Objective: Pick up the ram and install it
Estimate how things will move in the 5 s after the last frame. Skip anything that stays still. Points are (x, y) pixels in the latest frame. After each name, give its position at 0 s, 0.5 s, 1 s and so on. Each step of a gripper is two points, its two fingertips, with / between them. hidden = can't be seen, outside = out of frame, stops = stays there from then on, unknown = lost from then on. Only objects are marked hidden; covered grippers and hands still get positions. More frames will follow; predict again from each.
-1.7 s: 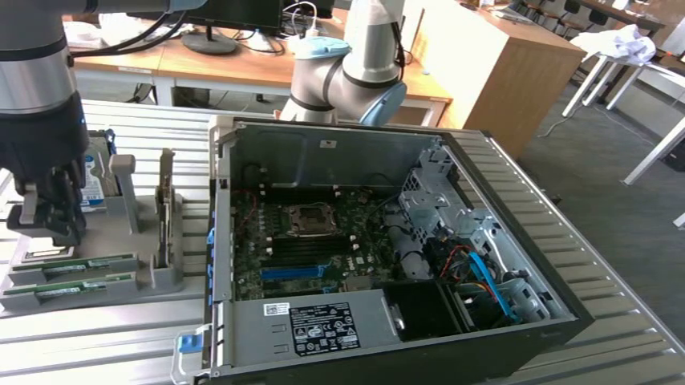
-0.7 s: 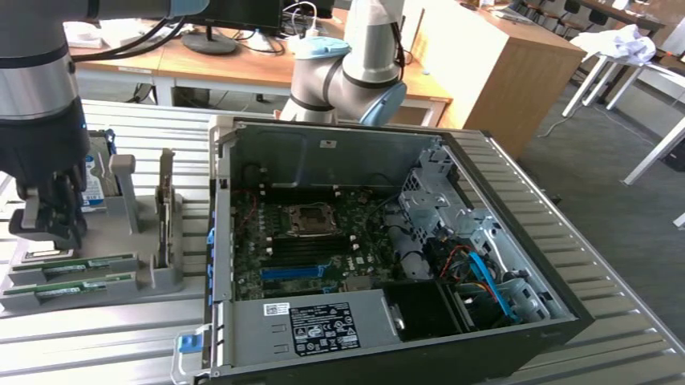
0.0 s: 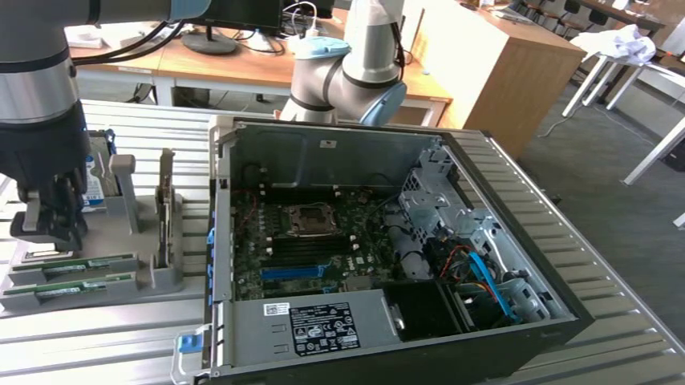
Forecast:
black robot gripper: (47, 243)/(56, 234) (48, 245)/(56, 236) (48, 247)/(57, 238) (49, 248)/(57, 240) (49, 251)/(58, 242) (49, 253)/(58, 244) (50, 256)/(58, 246) (50, 258)/(59, 248) (50, 260)/(59, 251) stops

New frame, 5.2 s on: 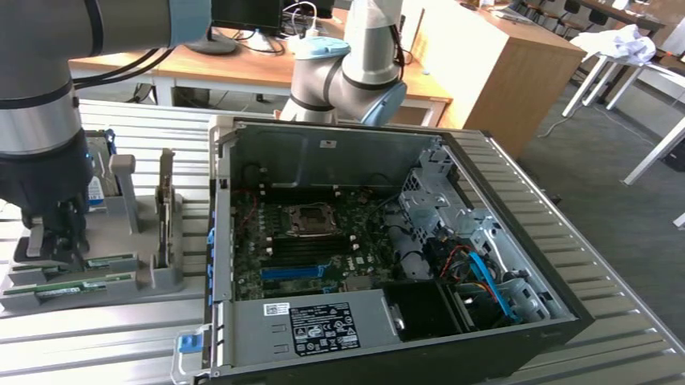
black robot gripper: (51, 266)/(60, 257) (52, 269)/(61, 259) (53, 271)/(61, 261) (53, 273)/(62, 264) (54, 275)/(62, 266) (55, 279)/(64, 269) (57, 281)/(65, 272) (58, 284)/(67, 274) (59, 286)/(68, 276) stops

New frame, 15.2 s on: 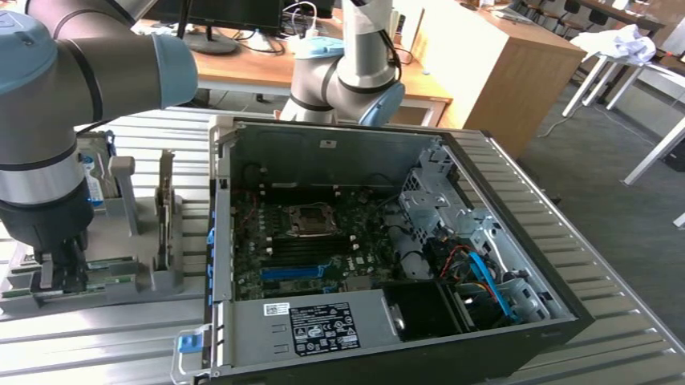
green RAM stick: (67, 289) (66, 287) (65, 285) (63, 283) (62, 281) (60, 278) (59, 276) (59, 274) (58, 273) (56, 270) (55, 267)
black robot gripper: (63, 291)/(65, 287) (62, 289)/(64, 284) (61, 286)/(63, 282) (59, 284)/(61, 280) (58, 282)/(60, 278) (56, 279)/(58, 275) (55, 277)/(57, 273) (54, 275)/(56, 271) (53, 273)/(56, 268) (52, 270)/(54, 266) (51, 267)/(53, 263)

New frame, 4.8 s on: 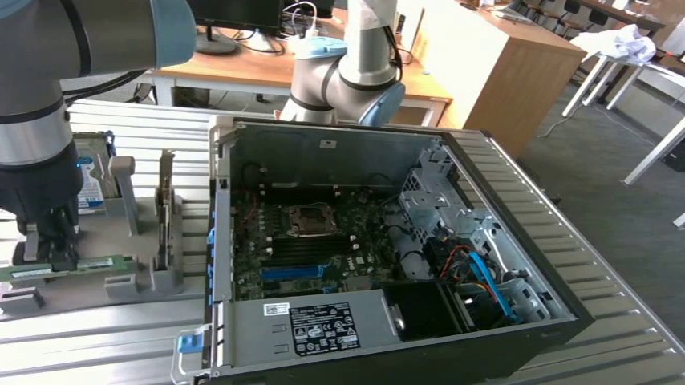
green RAM stick: (56, 268) (54, 265) (53, 262) (51, 260) (50, 256) (48, 251) (46, 247) (44, 242) (41, 238) (39, 234) (37, 230)
black robot gripper: (51, 268)/(53, 264) (50, 265)/(52, 261) (48, 262)/(51, 258) (47, 260)/(49, 255) (45, 256)/(47, 252) (44, 251)/(46, 247) (42, 247)/(44, 243) (39, 242)/(42, 238) (37, 238)/(39, 234) (35, 234)/(37, 230) (33, 230)/(35, 225)

